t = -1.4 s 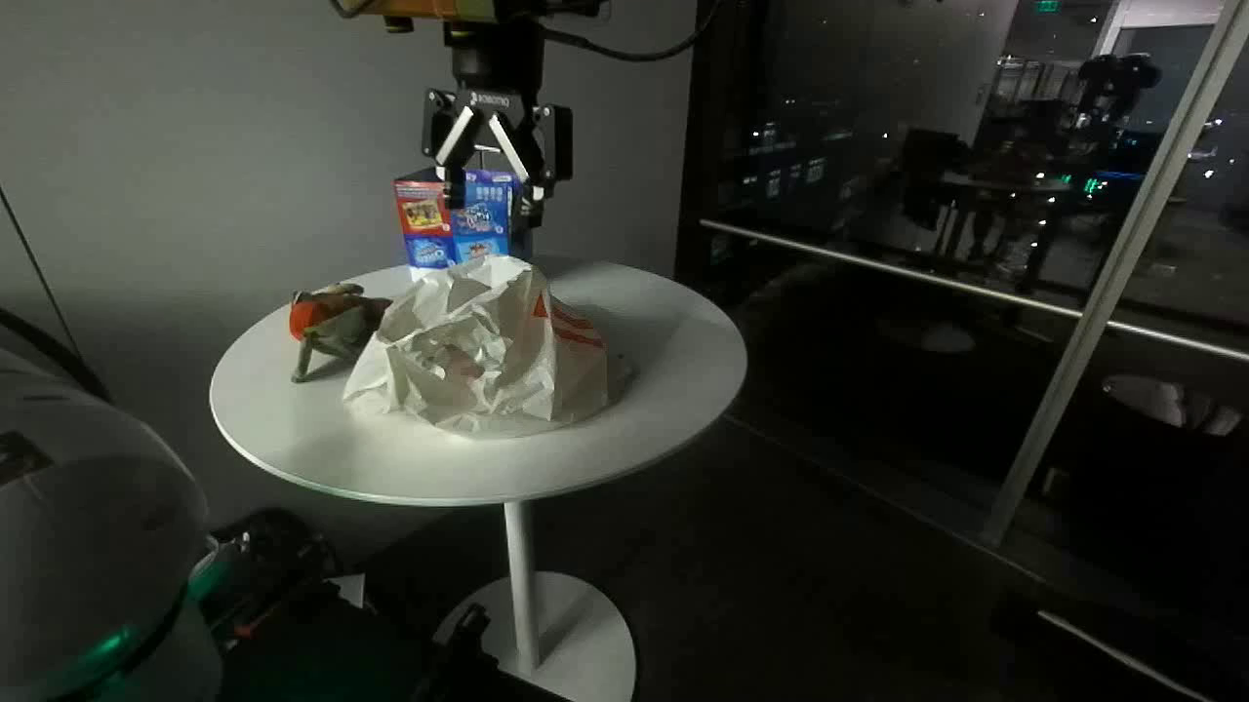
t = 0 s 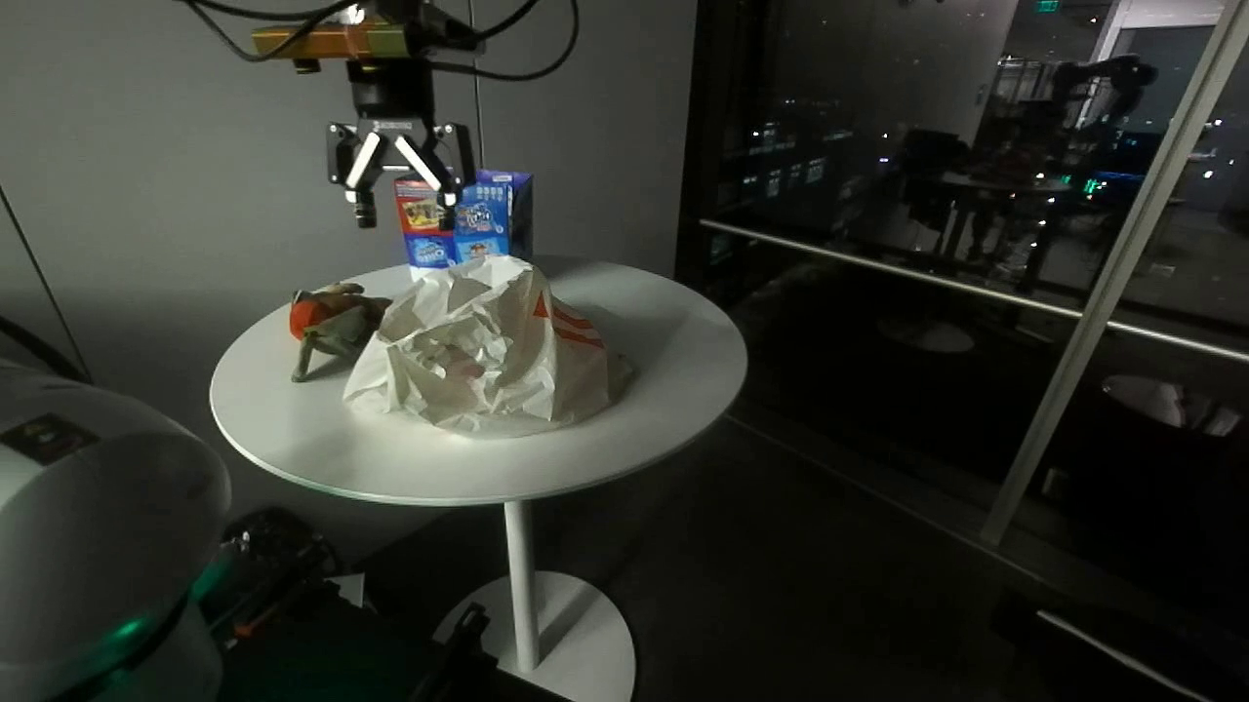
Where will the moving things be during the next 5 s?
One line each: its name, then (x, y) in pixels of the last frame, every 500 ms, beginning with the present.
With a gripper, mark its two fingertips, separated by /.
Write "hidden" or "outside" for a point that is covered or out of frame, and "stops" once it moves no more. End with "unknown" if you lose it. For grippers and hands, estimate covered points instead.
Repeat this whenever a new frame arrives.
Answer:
green and orange plush toy: (332, 328) (332, 328) (332, 328) (332, 328) (333, 327) (340, 325) (346, 322) (358, 313) (371, 302) (410, 256) (439, 248)
gripper: (451, 229)/(377, 228) (374, 262)/(298, 272) (344, 283)/(272, 301) (338, 307)/(282, 332) (320, 306)/(274, 331) (333, 316)/(297, 343) (349, 326)/(327, 345) (359, 337)/(355, 340) (366, 308)/(364, 308) (409, 240)/(406, 241) (447, 263)/(443, 264)

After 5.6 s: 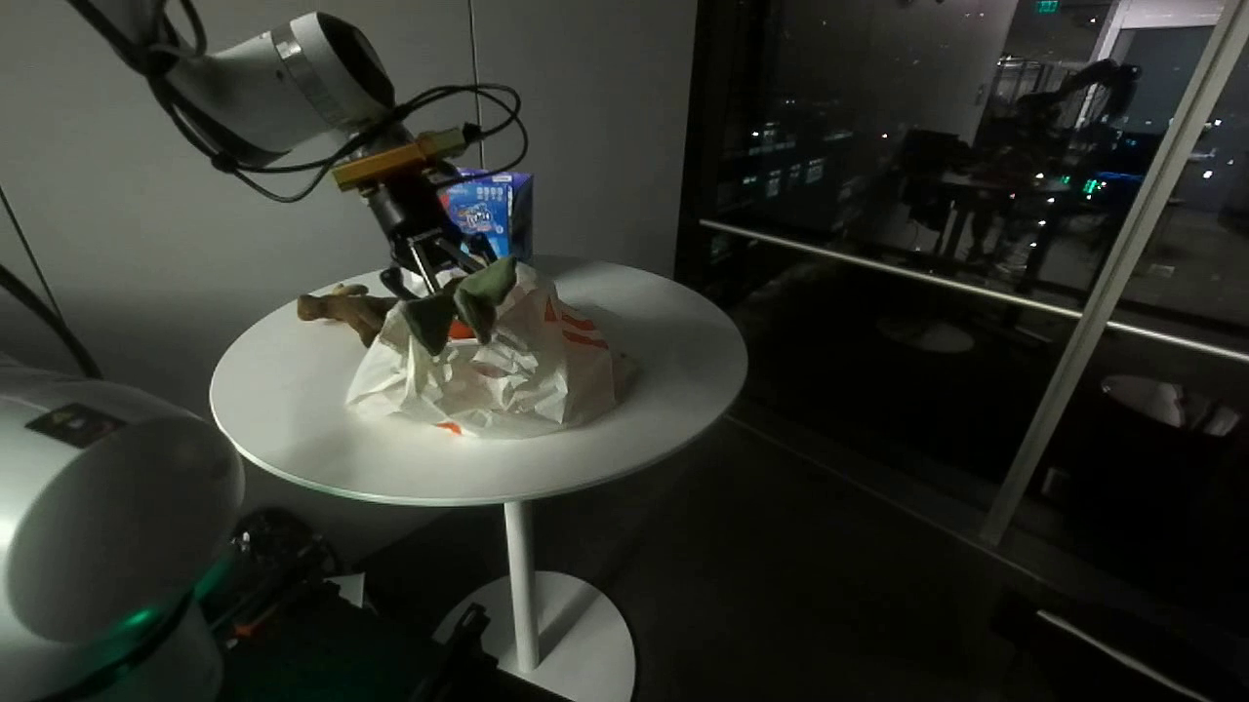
green and orange plush toy: (457, 306) (478, 298) (476, 322) (485, 327) (483, 330) stops
gripper: (474, 322)/(470, 323) (492, 308)/(490, 311) (486, 340)/(483, 342) (492, 343)/(489, 345) (505, 350)/(482, 363) (509, 288)/(454, 314) (473, 274)/(408, 294) (391, 274)/(326, 298) (383, 275)/(319, 301) (364, 287)/(313, 314) (345, 274)/(317, 302)

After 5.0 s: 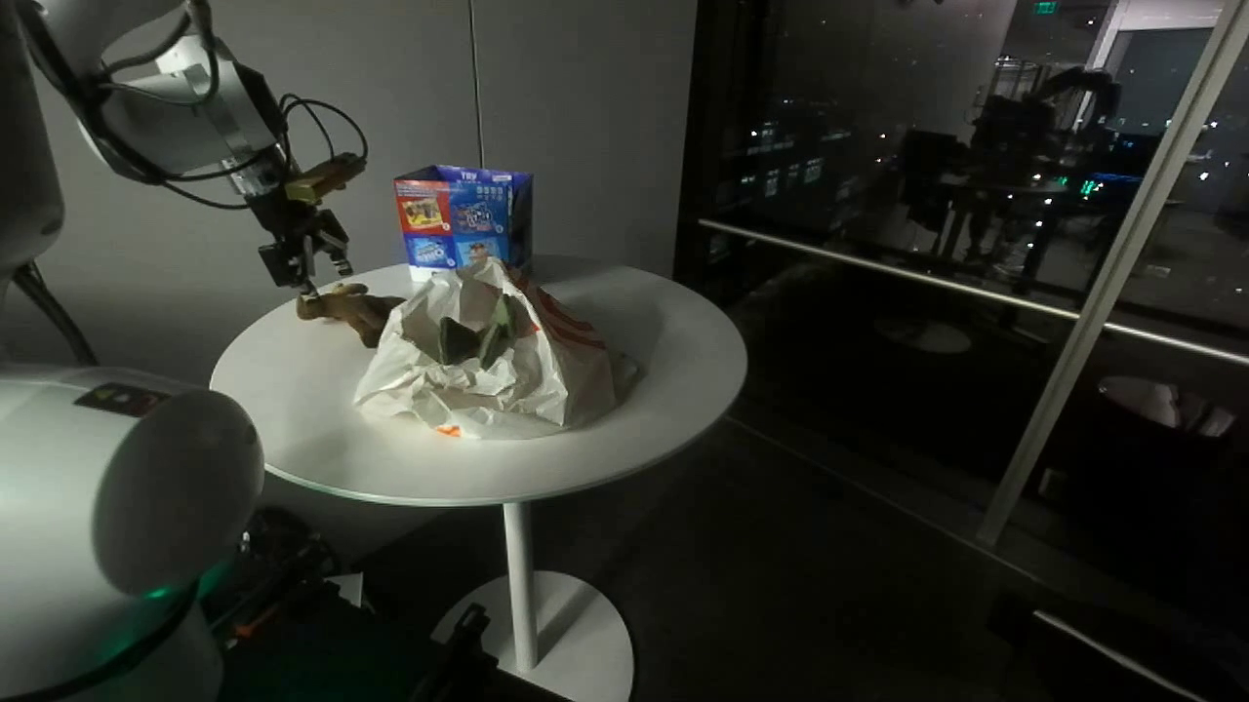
brown plush animal: (351, 310) (351, 310) (351, 310) (351, 313) (351, 308) (360, 259) (385, 215) (428, 218) (475, 258) (476, 264) (476, 271)
gripper: (345, 274)/(317, 302) (335, 271)/(320, 294) (348, 290)/(339, 311) (350, 307)/(347, 320) (347, 309)/(346, 313) (349, 253)/(347, 257) (375, 202)/(370, 208) (423, 207)/(417, 214) (481, 254)/(473, 263) (497, 263)/(490, 272) (482, 272)/(477, 278)

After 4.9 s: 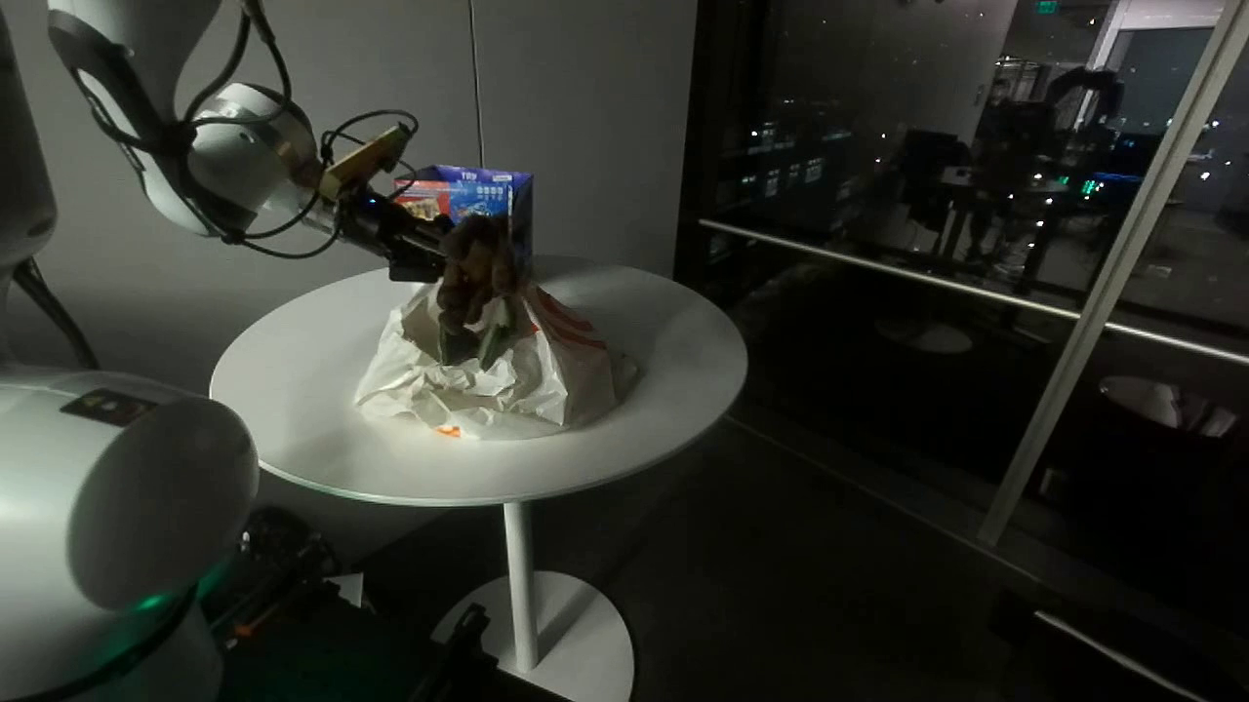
green and orange plush toy: (476, 335) (463, 346) (435, 352) (408, 355) (408, 355) (416, 354) (448, 351) (484, 344) (504, 339) stops
brown plush animal: (476, 265) (469, 296) (440, 294) (396, 281) (355, 298) (344, 330) (386, 344) (424, 344) (440, 326) (445, 312) (457, 307)
white plastic bag with red print: (492, 357) (490, 361) (470, 357) (439, 349) (431, 350) (435, 353) (466, 352) (498, 346) (514, 339) stops
gripper: (484, 268)/(478, 275) (474, 293)/(469, 298) (435, 302)/(430, 306) (396, 268)/(387, 271) (357, 297)/(348, 297) (334, 329)/(325, 327) (371, 350)/(361, 349) (437, 343)/(428, 345) (451, 320)/(443, 324) (449, 278)/(442, 284) (462, 280)/(456, 287)

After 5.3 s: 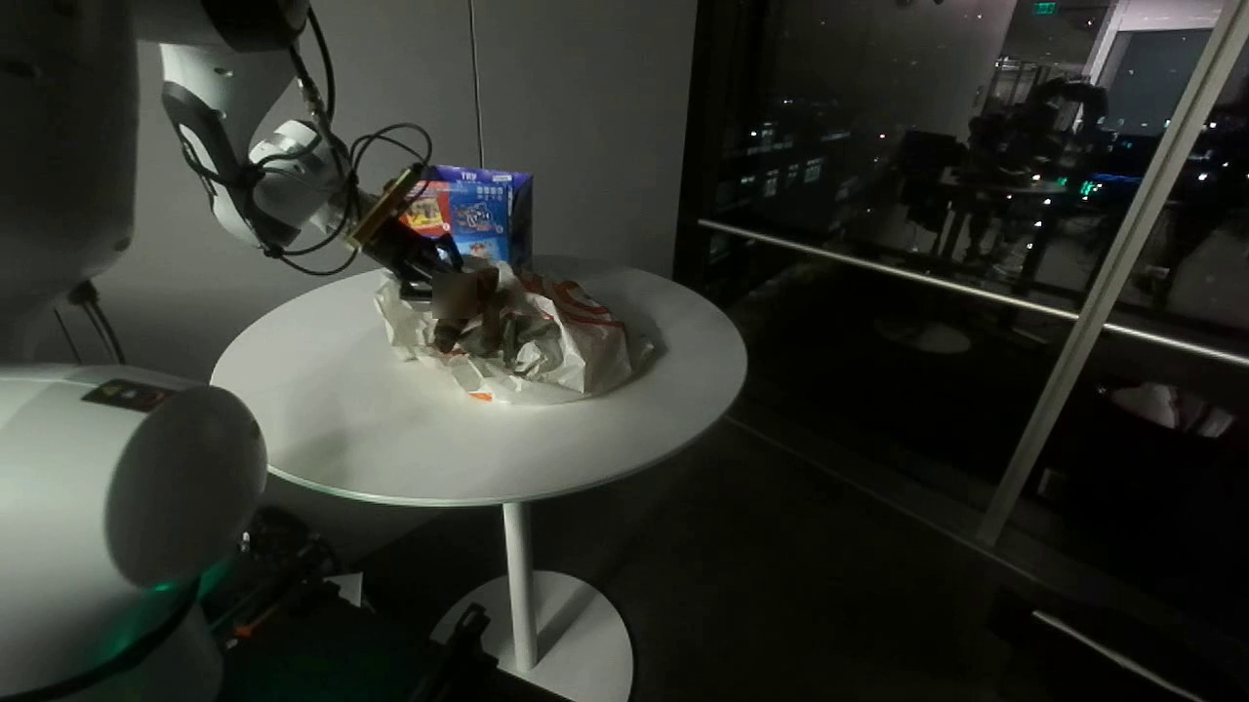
gripper: (475, 292)/(470, 299) (479, 316)/(474, 322) (482, 296)/(459, 319) (431, 235)/(400, 269) (380, 242)/(359, 275) (368, 279)/(359, 307) (390, 288)/(391, 308) (381, 293)/(382, 310) (363, 300)/(355, 309) (384, 300)/(382, 316) (416, 294)/(420, 308)

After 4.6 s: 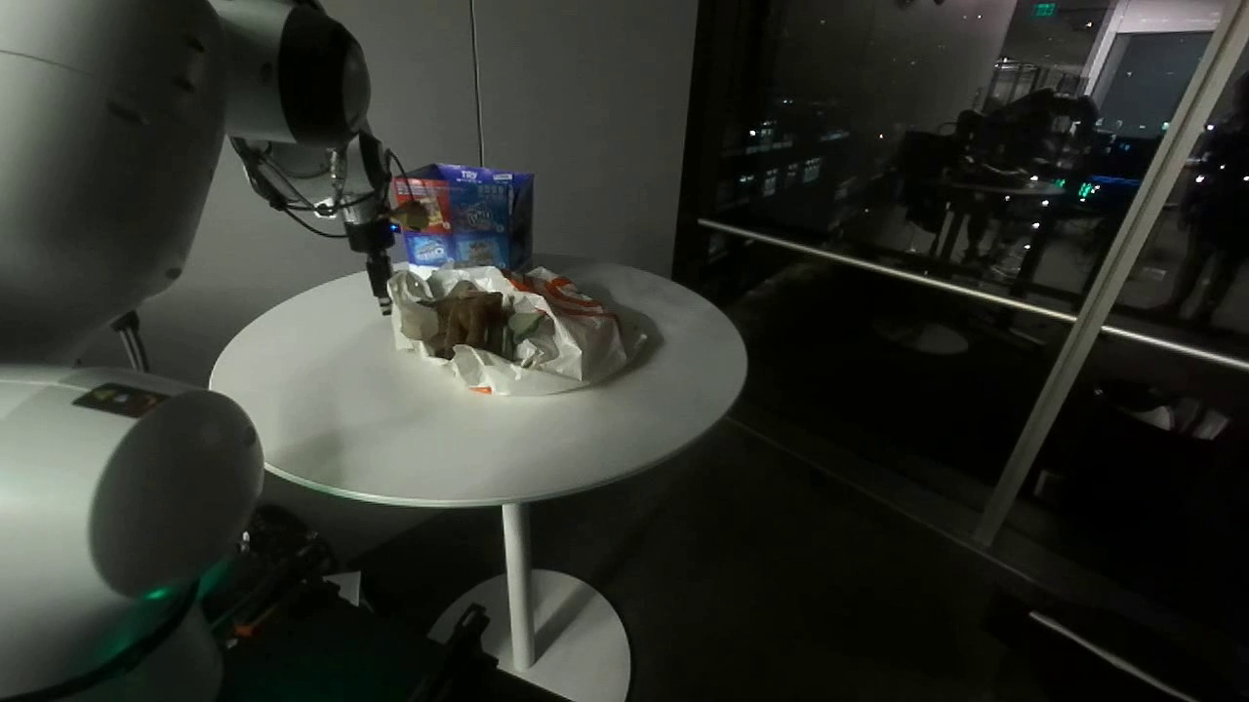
white plastic bag with red print: (515, 331) (527, 333) (533, 333) stops
black rectangular bar: hidden (441, 308) (441, 308) (427, 293) (414, 279) (398, 281) (381, 285) (391, 295) (411, 308) (432, 315) (447, 313)
gripper: (390, 299)/(390, 314) (421, 294)/(426, 308) (433, 297)/(439, 313) (428, 311)/(433, 323) (406, 286)/(408, 299) (397, 222)/(390, 238) (386, 274)/(367, 282) (372, 314)/(356, 320) (399, 316)/(388, 328) (418, 312)/(411, 328) (441, 312)/(440, 329)

